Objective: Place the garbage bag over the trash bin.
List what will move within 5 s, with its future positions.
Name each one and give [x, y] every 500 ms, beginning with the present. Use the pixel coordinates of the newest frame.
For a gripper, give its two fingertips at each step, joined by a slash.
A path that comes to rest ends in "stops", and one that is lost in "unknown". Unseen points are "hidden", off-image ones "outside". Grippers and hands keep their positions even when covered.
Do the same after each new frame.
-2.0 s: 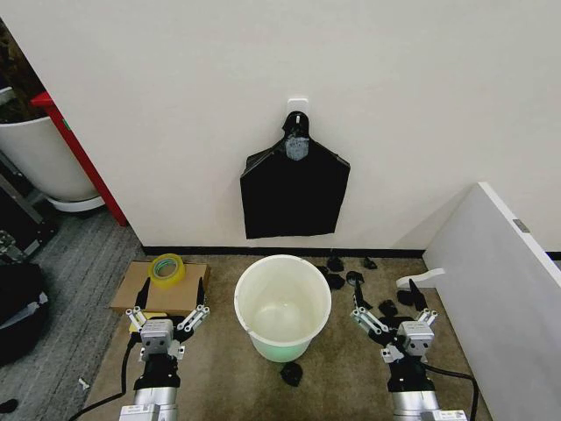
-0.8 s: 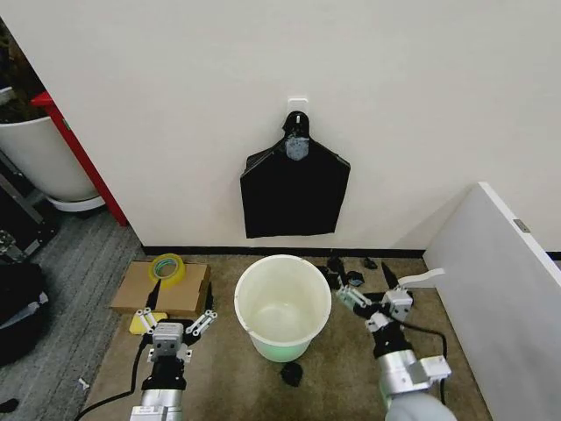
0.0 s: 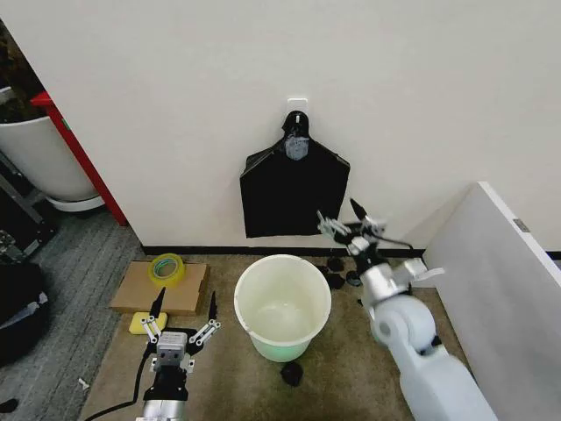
black garbage bag: [295, 182] [295, 182] [294, 182] [294, 182] [297, 180] [299, 179] [303, 191] [303, 201] [301, 206] [299, 208] [303, 199]
robot's left gripper: [165, 291]/[212, 295] [161, 294]/[208, 295] [157, 292]/[204, 293] [154, 291]/[201, 291] [153, 290]/[200, 289] [159, 290]/[205, 289] [161, 288]/[207, 288] [163, 288]/[209, 288] [163, 288]/[209, 288] [161, 286]/[207, 286] [176, 242]/[221, 254]
robot's right gripper: [346, 197]/[317, 198] [320, 165]/[292, 163] [307, 152]/[285, 149] [299, 147]/[292, 146] [299, 156]/[299, 156] [304, 208]/[304, 208] [303, 258]/[303, 258] [303, 290]/[303, 290] [296, 313]/[296, 313] [292, 319]/[292, 319] [314, 269]/[313, 269]

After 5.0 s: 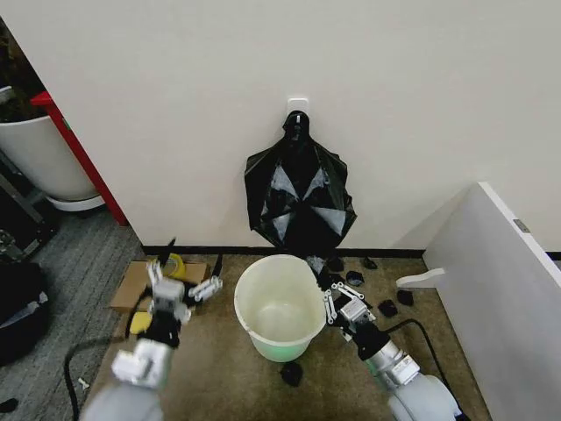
black garbage bag: [303, 199] [304, 198] [304, 198] [305, 198] [304, 198] [298, 196] [292, 193] [288, 195] stops
robot's left gripper: [176, 242]/[221, 254] [237, 208]/[275, 231] [266, 204]/[298, 228] [286, 213]/[306, 230] [285, 215]/[289, 218] [284, 207]/[285, 207] [276, 206]/[277, 206] [271, 211]/[271, 211] [266, 212]/[266, 212] [266, 215]/[266, 216] [261, 213]/[261, 213]
robot's right gripper: [314, 269]/[313, 269] [315, 261]/[315, 261] [315, 260]/[314, 260] [317, 262]/[317, 262] [319, 261]/[319, 261] [324, 255]/[318, 259] [358, 235]/[327, 249] [350, 207]/[316, 233] [325, 199]/[300, 222] [322, 205]/[314, 213] [320, 203]/[319, 203]

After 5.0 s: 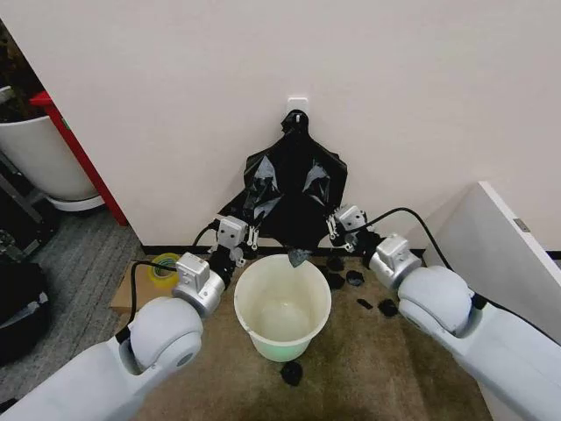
black garbage bag: [288, 197] [294, 208] [300, 233] [304, 257] [302, 263] [299, 270] [290, 281] [286, 292] [285, 302] [281, 281] [283, 292]
robot's left gripper: [261, 213]/[261, 213] [258, 223]/[258, 224] [265, 253]/[265, 253] [266, 261]/[266, 261] [260, 253]/[260, 254] [257, 247]/[257, 247] [248, 256]/[248, 256] [242, 272]/[242, 272] [241, 279]/[241, 279] [233, 219]/[233, 219] [240, 267]/[240, 267]
robot's right gripper: [320, 203]/[319, 203] [332, 206]/[332, 206] [349, 236]/[349, 236] [359, 245]/[359, 245] [375, 219]/[375, 219] [334, 243]/[334, 243] [320, 268]/[320, 268] [319, 294]/[318, 294] [318, 285]/[318, 285] [312, 234]/[312, 234] [317, 283]/[317, 283]

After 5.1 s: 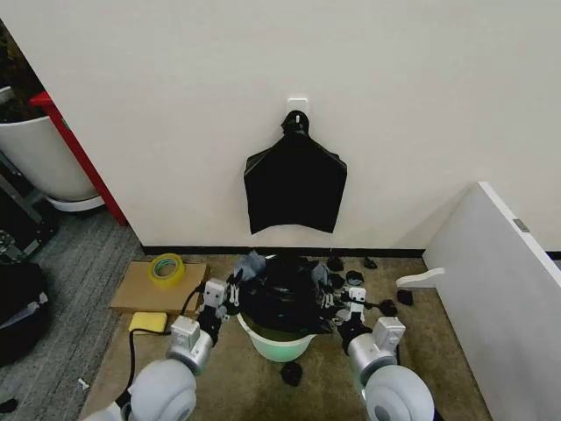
black garbage bag: [283, 294] [285, 303] [281, 312] [279, 312] [279, 312] [279, 315] [280, 317] [280, 317] [280, 317] [280, 316] [275, 319]
robot's left gripper: [239, 275]/[239, 275] [233, 296]/[233, 296] [227, 331]/[227, 331] [226, 320]/[226, 320] [215, 330]/[227, 332] [184, 305]/[217, 308] [162, 290]/[202, 288] [154, 291]/[199, 292] [159, 307]/[203, 308] [161, 313]/[205, 314] [162, 314]/[206, 313]
robot's right gripper: [322, 281]/[322, 281] [329, 311]/[329, 311] [324, 336]/[324, 336] [330, 329]/[330, 329] [339, 339]/[327, 340] [361, 326]/[329, 330] [364, 275]/[331, 283] [335, 244]/[313, 254] [314, 259]/[296, 272] [297, 262]/[287, 270] [291, 269]/[291, 270]

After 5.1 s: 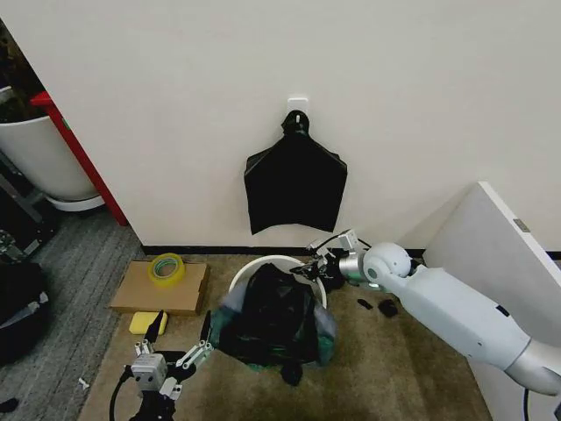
black garbage bag: [273, 319] [275, 292] [277, 294] [279, 295] [275, 300] [272, 303] [270, 305] [270, 305] [272, 305] [276, 304] [279, 302]
pale green trash bin: [277, 309] [288, 284] [291, 290] [295, 295] [289, 303] [286, 305] stops
robot's left gripper: [163, 314]/[207, 313] [164, 308]/[207, 307] [171, 302]/[214, 302] [186, 299]/[228, 299] [187, 301]/[229, 301] [195, 302]/[237, 303] [199, 304]/[241, 305] [203, 311]/[243, 312] [205, 308]/[245, 309] [213, 307]/[251, 308] [220, 295]/[257, 298]
robot's right gripper: [292, 269]/[292, 269] [317, 254]/[316, 255] [338, 271]/[337, 271] [340, 287]/[339, 287] [330, 299]/[330, 299] [348, 293]/[337, 287] [337, 275]/[308, 272] [313, 290]/[290, 289] [305, 286]/[299, 285] [314, 281]/[314, 281] [327, 282]/[327, 282]

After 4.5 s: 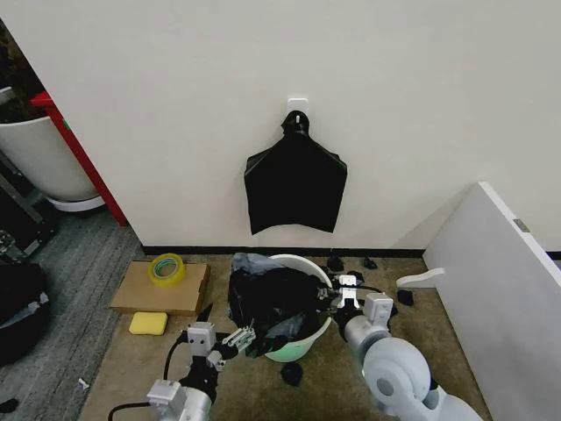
black garbage bag: [276, 304] [279, 302] [282, 300] [282, 300] [282, 299] [281, 300] [280, 301] [281, 302] [278, 298] [283, 305] [290, 312]
robot's left gripper: [213, 307]/[251, 308] [220, 295]/[257, 298] [219, 296]/[253, 296] [240, 301]/[271, 298] [242, 309]/[265, 304] [247, 306]/[253, 304] [238, 304]/[238, 304] [239, 305]/[239, 305] [233, 297]/[233, 297] [238, 288]/[239, 288] [247, 288]/[248, 288]
robot's right gripper: [314, 281]/[314, 281] [327, 282]/[327, 282] [329, 285]/[329, 285] [329, 286]/[329, 286] [329, 286]/[328, 286] [329, 286]/[329, 286] [333, 274]/[333, 274] [343, 280]/[343, 280] [369, 265]/[351, 268] [338, 255]/[306, 285] [322, 267]/[303, 293]

